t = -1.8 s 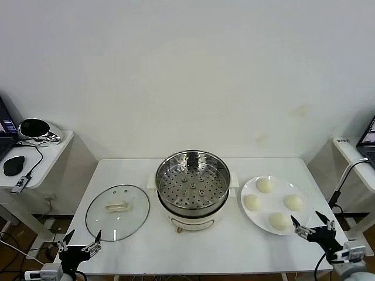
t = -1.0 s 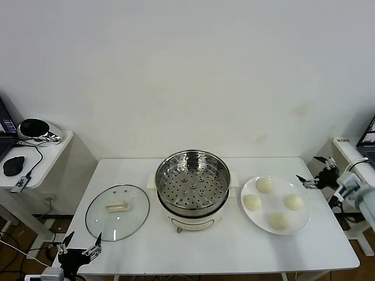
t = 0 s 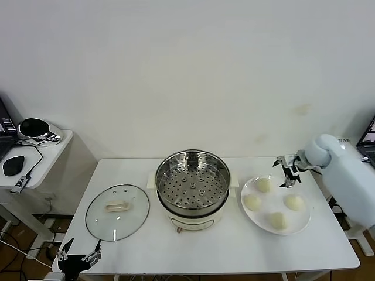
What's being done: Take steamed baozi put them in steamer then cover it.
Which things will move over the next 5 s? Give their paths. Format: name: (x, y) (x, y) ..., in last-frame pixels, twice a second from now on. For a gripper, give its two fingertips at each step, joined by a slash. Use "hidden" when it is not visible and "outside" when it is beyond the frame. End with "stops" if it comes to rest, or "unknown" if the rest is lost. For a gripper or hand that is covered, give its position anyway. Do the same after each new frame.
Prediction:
white baozi: (264, 185) (264, 185) (264, 185) (264, 184) (265, 183) (255, 163) (242, 137) (224, 141) (206, 152) (194, 161) (192, 165)
robot's left gripper: (72, 237)/(99, 238) (74, 239)/(101, 239) (76, 238)/(103, 239) (76, 239)/(102, 239) (76, 238)/(102, 239) (78, 234)/(104, 234) (73, 231)/(100, 232) (69, 235)/(97, 235) (67, 240)/(95, 239) (68, 243)/(96, 241) (69, 244)/(97, 242)
robot's right gripper: (274, 167)/(279, 187) (268, 173)/(274, 191) (265, 175)/(271, 193) (265, 175)/(269, 192) (267, 179)/(270, 188) (269, 163)/(271, 173) (247, 129)/(251, 139) (208, 131)/(218, 139) (193, 148)/(205, 152) (188, 158)/(200, 161) (185, 164)/(197, 167)

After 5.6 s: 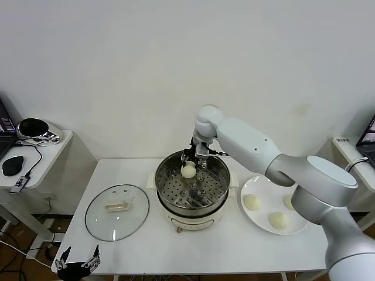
white baozi: (253, 203) (253, 203) (253, 203) (253, 203) (253, 203) (253, 203) (253, 203) (252, 202) (252, 201) (255, 193) (254, 171)
robot's left gripper: (70, 246)/(97, 243) (70, 245)/(98, 242) (73, 239)/(100, 237) (78, 233)/(105, 233) (79, 235)/(105, 235) (80, 237)/(106, 236) (79, 239)/(106, 239) (80, 241)/(106, 240) (80, 241)/(106, 240) (83, 237)/(109, 237) (83, 230)/(109, 230)
robot's right gripper: (183, 167)/(194, 169) (181, 163)/(201, 168) (194, 145)/(215, 156) (253, 145)/(268, 164) (275, 168)/(282, 189) (265, 182)/(270, 202) (254, 191)/(259, 210) (250, 194)/(255, 213) (250, 196)/(254, 211) (255, 191)/(259, 205) (256, 163)/(261, 177)

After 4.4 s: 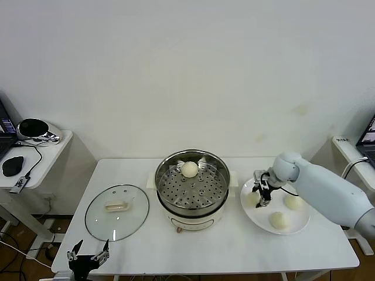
white baozi: (254, 198) (259, 172) (232, 168) (206, 164) (191, 172) (177, 180) (170, 185) stops
robot's left gripper: (82, 239)/(108, 238) (84, 231)/(110, 231) (79, 223)/(106, 223) (78, 221)/(105, 221) (79, 219)/(107, 219) (82, 220)/(108, 219) (82, 221)/(108, 219) (82, 220)/(108, 219) (83, 221)/(110, 221) (86, 228)/(112, 228) (86, 233)/(112, 233)
robot's right gripper: (253, 194)/(256, 208) (258, 168)/(262, 182) (238, 151)/(242, 165) (206, 160)/(211, 174) (185, 170)/(189, 183) (173, 175)/(176, 188) (168, 177)/(172, 193) (178, 165)/(184, 183) (223, 152)/(231, 172) (265, 173)/(272, 194) (276, 195)/(283, 216)

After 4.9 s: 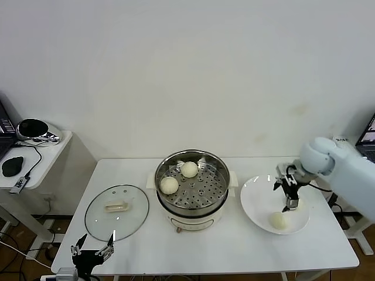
white baozi: (279, 221) (279, 221) (279, 221) (279, 221) (281, 216) (259, 191) (231, 162) (209, 168) (193, 183) (191, 197) (193, 201)
robot's right gripper: (275, 192)/(282, 213) (275, 205)/(283, 226) (277, 211)/(284, 231) (278, 213)/(284, 232) (280, 214)/(284, 226) (274, 178)/(278, 190) (233, 151)/(241, 163) (198, 163)/(212, 169) (187, 183)/(201, 183) (183, 197)/(197, 195) (185, 203)/(199, 201)

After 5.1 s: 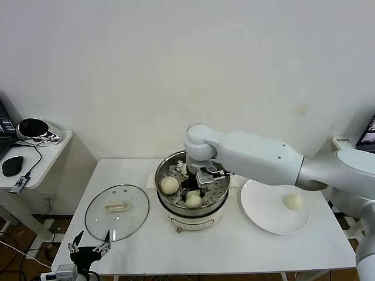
white baozi: (294, 202) (294, 202) (294, 202) (294, 202) (294, 202) (294, 202) (294, 202) (294, 202) (295, 200) (285, 180) (250, 160)
robot's left gripper: (83, 229)/(109, 229) (82, 230)/(109, 229) (88, 228)/(114, 228) (88, 233)/(114, 234) (86, 238)/(112, 239) (84, 239)/(110, 240) (85, 240)/(110, 241) (85, 241)/(110, 241) (87, 240)/(112, 240) (84, 234)/(110, 235) (81, 227)/(108, 228)
robot's right gripper: (185, 204)/(200, 201) (182, 192)/(206, 192) (214, 158)/(234, 174) (265, 160)/(273, 182) (283, 176)/(288, 196) (290, 186)/(296, 206) (292, 190)/(298, 209) (290, 193)/(297, 212) (292, 194)/(297, 208) (285, 177)/(289, 190) (250, 156)/(254, 170)

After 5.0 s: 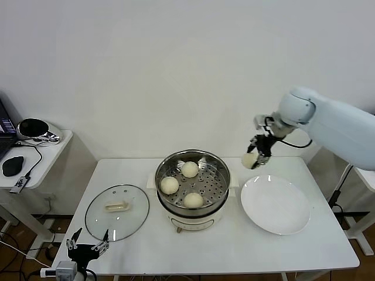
white baozi: (250, 160) (231, 164) (212, 167) (209, 176) (211, 180) stops
robot's left gripper: (81, 227)/(108, 228) (80, 224)/(107, 225) (79, 224)/(106, 225) (80, 224)/(107, 225) (80, 225)/(107, 226) (81, 224)/(108, 224) (82, 219)/(109, 217) (82, 219)/(109, 217) (75, 208)/(102, 208) (76, 191)/(98, 200) (102, 194)/(113, 208)
robot's right gripper: (250, 156)/(254, 170) (227, 155)/(231, 169) (210, 161)/(214, 175) (207, 172)/(211, 185) (209, 173)/(213, 187) (214, 163)/(218, 183) (226, 135)/(220, 157) (260, 124)/(241, 138) (316, 168)/(293, 166) (319, 189)/(296, 183) (328, 193)/(305, 186)

